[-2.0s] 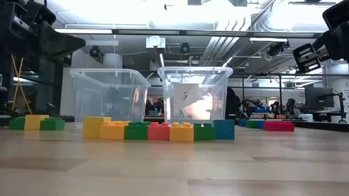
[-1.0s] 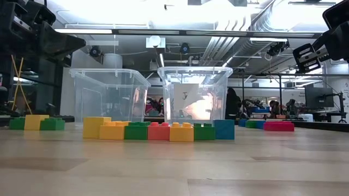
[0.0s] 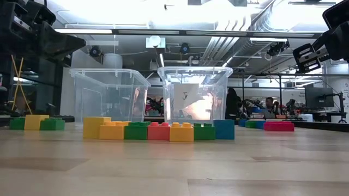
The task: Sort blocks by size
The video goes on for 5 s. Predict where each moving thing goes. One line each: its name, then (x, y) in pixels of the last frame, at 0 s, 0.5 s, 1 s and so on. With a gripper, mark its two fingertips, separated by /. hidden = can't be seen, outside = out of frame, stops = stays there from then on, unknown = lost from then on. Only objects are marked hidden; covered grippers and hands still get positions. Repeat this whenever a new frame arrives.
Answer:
robot's right gripper: (348, 26)/(347, 26) (335, 25)/(335, 25) outside outside outside outside outside outside outside outside outside

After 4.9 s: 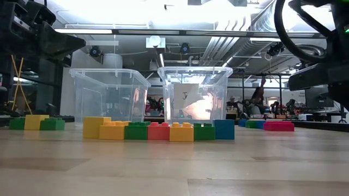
green block: hidden hidden (233, 36) (200, 58) (190, 115) (182, 123) stops
robot's right gripper: outside outside (240, 45)/(251, 51) (190, 54)/(198, 60) (194, 27)/(206, 43) (305, 77)/(307, 78) (290, 120)/(279, 114) (292, 128)/(276, 125) (286, 130)/(274, 125) (298, 121)/(284, 117) (290, 132)/(279, 127)

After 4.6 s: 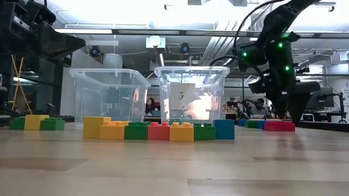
long crimson brick: (279, 126) (279, 126) (283, 121) (240, 57) (191, 56) (202, 111) (207, 124) stops
blue cube: (224, 130) (224, 130) (224, 130) (224, 130) (224, 130) (224, 130) (224, 130) (224, 130) (225, 129) (218, 126) (166, 123)
robot's right gripper: (297, 125)/(283, 122) (285, 132)/(275, 127) (293, 128)/(290, 127) (240, 50)/(245, 52) (182, 55)/(189, 60) outside/(175, 18) (213, 53)/(193, 66) (244, 126)/(225, 124) (231, 134)/(222, 131) (232, 110)/(226, 110) (127, 31)/(131, 34)

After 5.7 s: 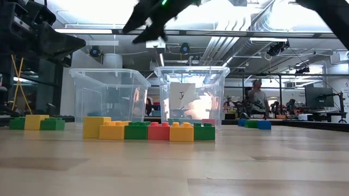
blue cube: (94, 118) (84, 120) stops
robot's right gripper: (124, 29)/(133, 40) (228, 38)/(208, 57) (208, 110)/(199, 111) (207, 114)/(198, 114) (211, 114)/(200, 115) (199, 135)/(194, 133) (228, 111)/(225, 112) (144, 40)/(144, 40) (141, 35)/(142, 37) (220, 83)/(208, 89) (210, 125)/(200, 125)

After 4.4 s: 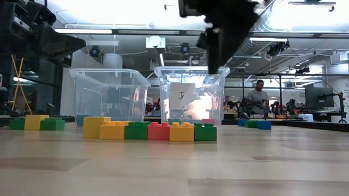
small green brick: (206, 133) (206, 133) (204, 125) (139, 40) (122, 121) stops
robot's left gripper: (85, 44)/(84, 44) (85, 44)/(84, 44) (85, 44)/(85, 44) (85, 44)/(85, 44) (85, 45)/(85, 45) outside outside (15, 79)/(1, 72) (52, 101)/(35, 106) (44, 110)/(29, 117) (35, 123)/(22, 130)
robot's right gripper: (221, 70)/(211, 78) (211, 119)/(202, 120) (209, 137)/(203, 134) (127, 21)/(131, 25) (113, 39)/(125, 48) outside/(149, 11) outside/(171, 15) (199, 14)/(200, 21) (198, 1)/(202, 10) outside/(195, 4) outside/(195, 5)

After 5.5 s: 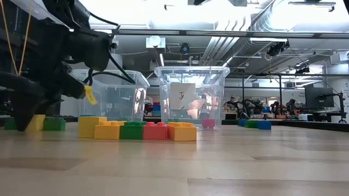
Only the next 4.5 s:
yellow cube: (33, 123) (61, 103) (89, 83) (110, 90) (108, 118) stops
yellow cube: (92, 127) (92, 127) (92, 127) (92, 127) (92, 127) (92, 127) (86, 127) (78, 126) (71, 125) (71, 125)
robot's left gripper: (27, 128)/(18, 130) (8, 102)/(1, 100) (101, 38)/(101, 34) (108, 72)/(110, 72) (114, 32)/(115, 13) (140, 73)/(123, 74) (123, 96)/(122, 96) (97, 120)/(97, 120) (106, 94)/(106, 94) (120, 105)/(120, 105)

